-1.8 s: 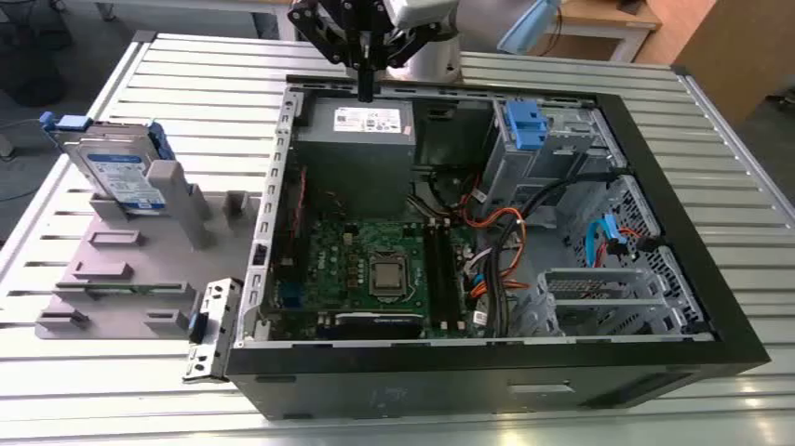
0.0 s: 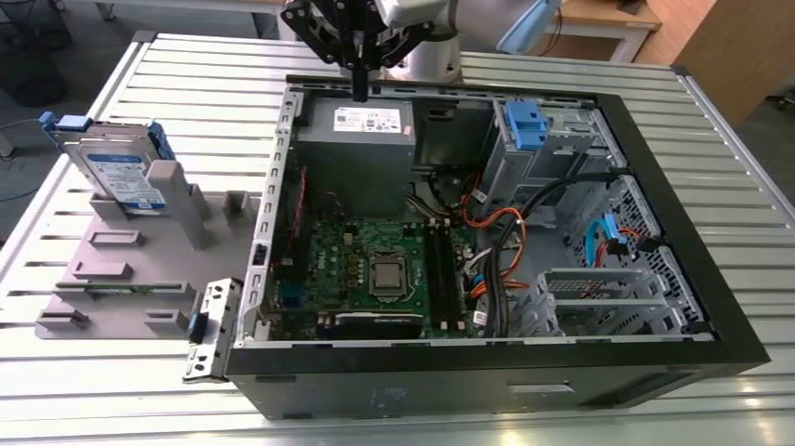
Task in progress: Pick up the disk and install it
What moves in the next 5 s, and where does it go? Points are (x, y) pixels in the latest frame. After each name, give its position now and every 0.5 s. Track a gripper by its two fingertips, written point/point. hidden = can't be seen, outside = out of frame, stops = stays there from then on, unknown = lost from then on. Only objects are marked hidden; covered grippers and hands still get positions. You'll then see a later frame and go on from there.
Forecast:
black robot gripper: (356, 100)/(364, 100) (353, 100)/(361, 100) (350, 100)/(357, 100) (348, 100)/(356, 100) (346, 100)/(354, 100) (345, 100)/(352, 100) stops

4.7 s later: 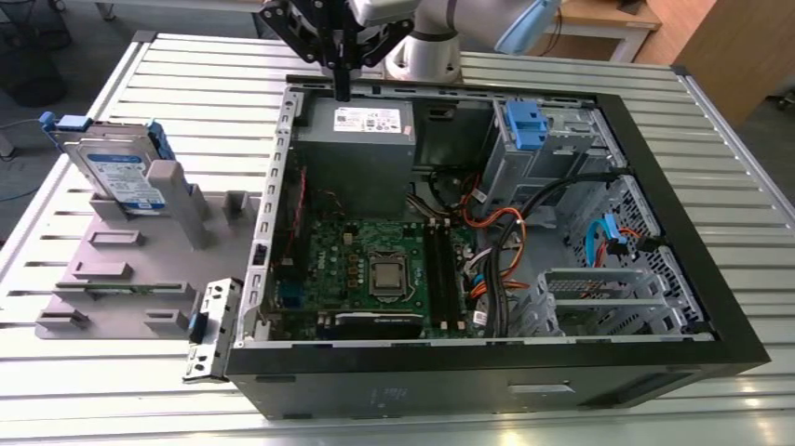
black robot gripper: (339, 100)/(347, 100) (338, 100)/(345, 100) (337, 100)/(344, 100) (336, 100)/(343, 100) (334, 100)/(342, 100) (332, 100)/(340, 100) (330, 100)/(338, 100) (328, 100)/(335, 100) (325, 100)/(332, 100) stops

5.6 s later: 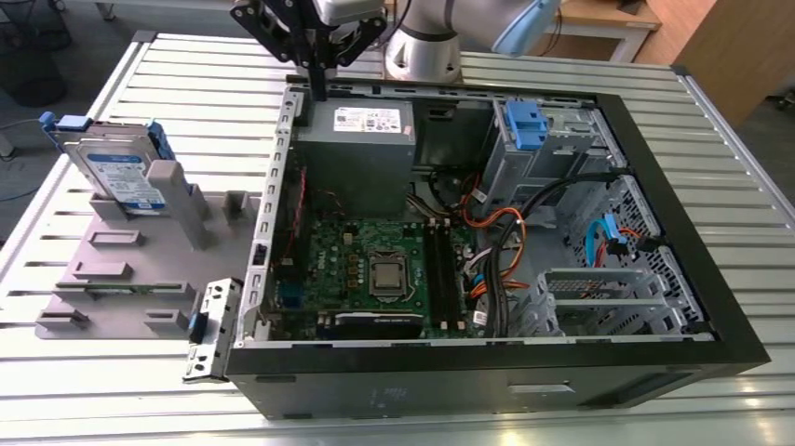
black robot gripper: (316, 99)/(323, 99) (312, 99)/(320, 99) (308, 99)/(316, 99) (303, 99)/(310, 99) (296, 99)/(304, 99) (284, 99)/(292, 99) (273, 99)/(280, 99) (265, 99)/(273, 99) (258, 99)/(266, 99) (252, 99)/(260, 99) (249, 99)/(257, 99)

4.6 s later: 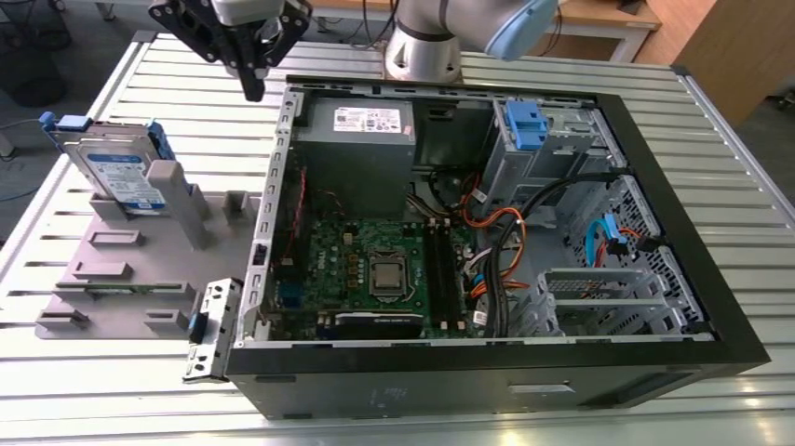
black robot gripper: (251, 99)/(258, 99) (249, 99)/(256, 99) (246, 100)/(254, 100) (244, 100)/(252, 100) (241, 100)/(249, 100) (237, 100)/(244, 100) (228, 101)/(235, 101) (216, 102)/(223, 102) (204, 104)/(211, 104) (197, 104)/(205, 104) (195, 105)/(202, 105)

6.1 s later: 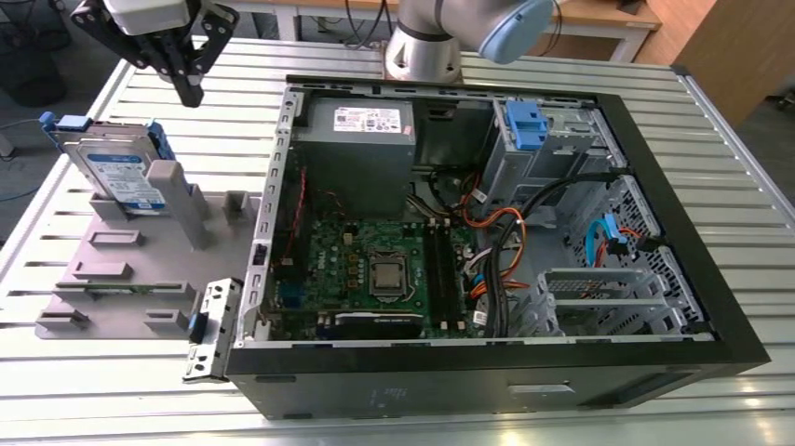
black robot gripper: (189, 105)/(196, 105) (185, 105)/(192, 105) (181, 105)/(189, 105) (181, 105)/(189, 105) (179, 105)/(187, 105) (171, 106)/(179, 106) (160, 107)/(168, 107) (148, 109)/(155, 109) (138, 110)/(146, 110) (130, 112)/(137, 112) (121, 114)/(128, 114)

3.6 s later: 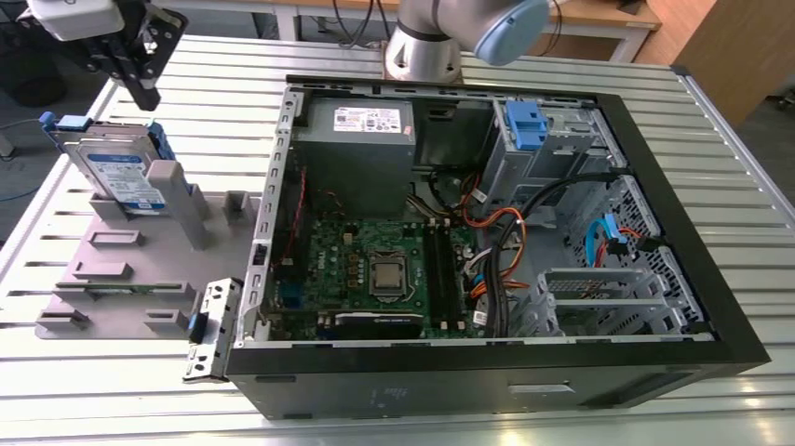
black robot gripper: (145, 109)/(153, 109) (137, 111)/(144, 111) (128, 112)/(135, 112) (119, 114)/(127, 114) (113, 116)/(120, 115) (106, 117)/(114, 116) (100, 119)/(107, 118) (93, 120)/(101, 119) stops

